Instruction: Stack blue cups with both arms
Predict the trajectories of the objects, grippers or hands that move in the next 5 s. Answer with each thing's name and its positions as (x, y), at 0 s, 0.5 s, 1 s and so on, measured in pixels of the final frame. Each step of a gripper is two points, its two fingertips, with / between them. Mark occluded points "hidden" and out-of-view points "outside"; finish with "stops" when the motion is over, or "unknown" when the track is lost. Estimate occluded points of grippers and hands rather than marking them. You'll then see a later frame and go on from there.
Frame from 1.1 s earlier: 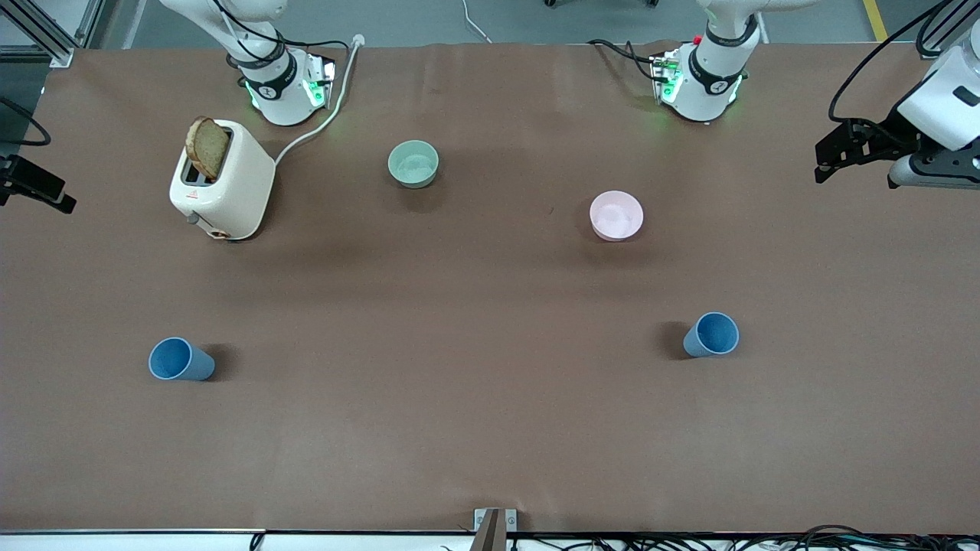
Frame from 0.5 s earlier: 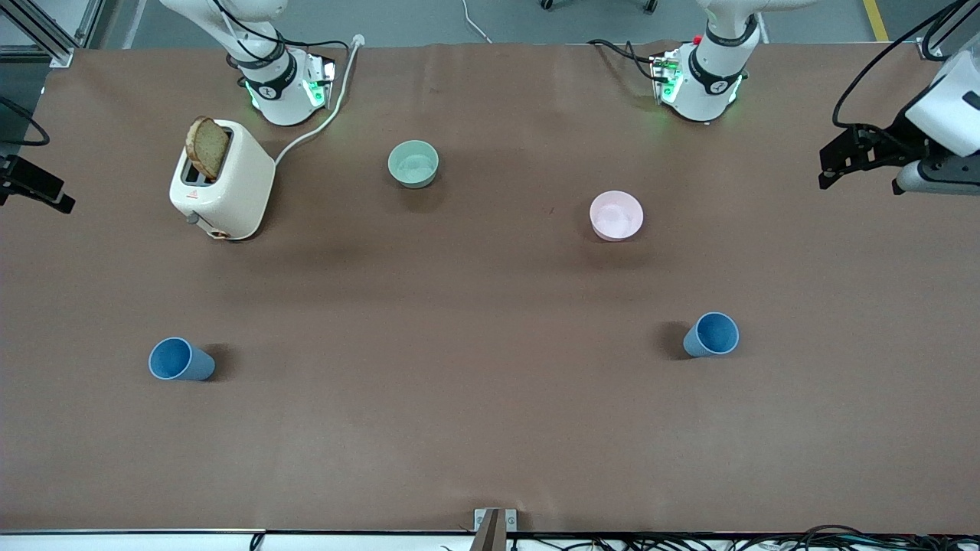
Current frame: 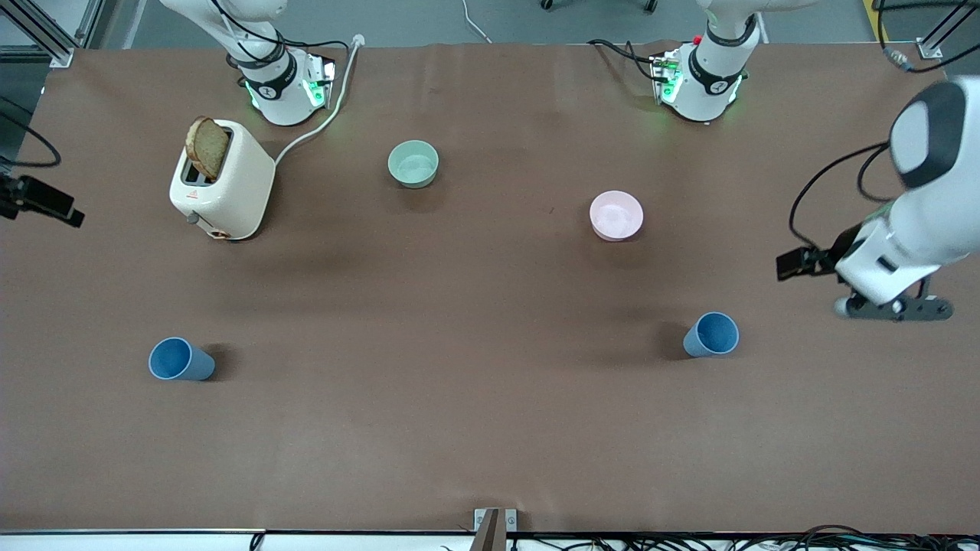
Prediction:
blue cup: (181, 360) (181, 360) (181, 360) (181, 360) (181, 360) (172, 361) (170, 363) (224, 364) (312, 342) (394, 307) (444, 294)
blue cup: (710, 335) (710, 335) (710, 335) (705, 337) (690, 343) (611, 319) (521, 292) (502, 298) stops
robot's left gripper: (782, 274)/(838, 276) (742, 318)/(789, 316) (724, 329)/(761, 328) (727, 336)/(739, 335) (720, 340)/(722, 340) (613, 323)/(616, 322) (534, 286)/(536, 285) (519, 292)/(521, 291) (512, 291)/(517, 289) (508, 290)/(542, 277) (635, 261)/(688, 240)
robot's right gripper: (18, 213)/(78, 220) (64, 315)/(116, 320) (107, 357)/(153, 357) (128, 366)/(170, 365) (151, 366)/(167, 365) (156, 365)/(158, 365) (145, 366)/(147, 366) (205, 363)/(207, 363) (307, 339)/(309, 340) (378, 302)/(381, 303) (458, 271)/(460, 272)

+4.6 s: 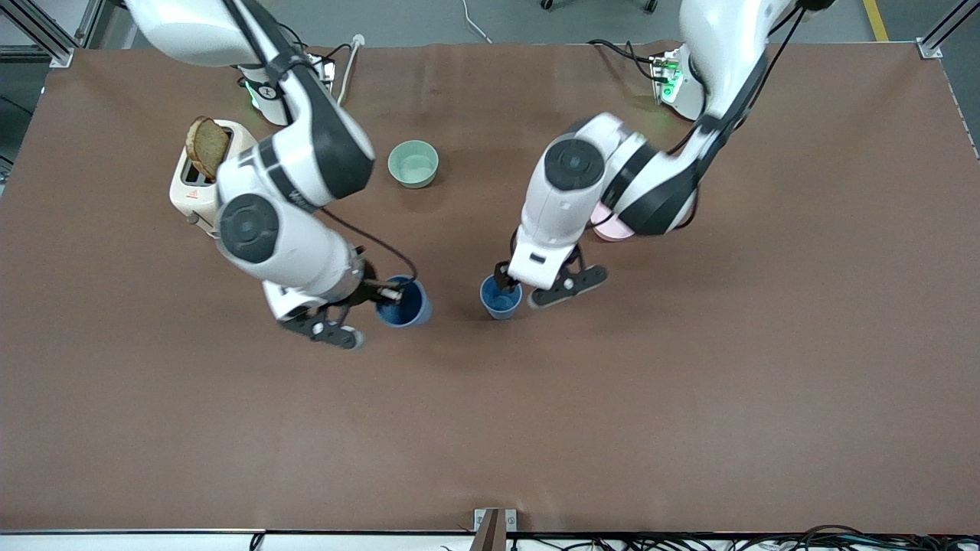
blue cup: (403, 303) (449, 293) (495, 283) (496, 283) (497, 284) stops
robot's left gripper: (513, 286)/(550, 272) (654, 260)/(707, 239) (803, 208)/(875, 198) (830, 184)/(901, 181) (839, 184)/(909, 184) (823, 177)/(891, 178) (807, 173)/(872, 175) (807, 171)/(872, 172) (809, 171)/(874, 172) stops
robot's right gripper: (388, 297)/(390, 298) (462, 272)/(464, 273) (478, 278)/(480, 279) (478, 278)/(480, 279) (477, 278)/(480, 279) (477, 278)/(482, 279) (446, 282)/(476, 291) (275, 264)/(323, 283) (103, 237)/(155, 253) (16, 221)/(77, 229) outside/(62, 213)

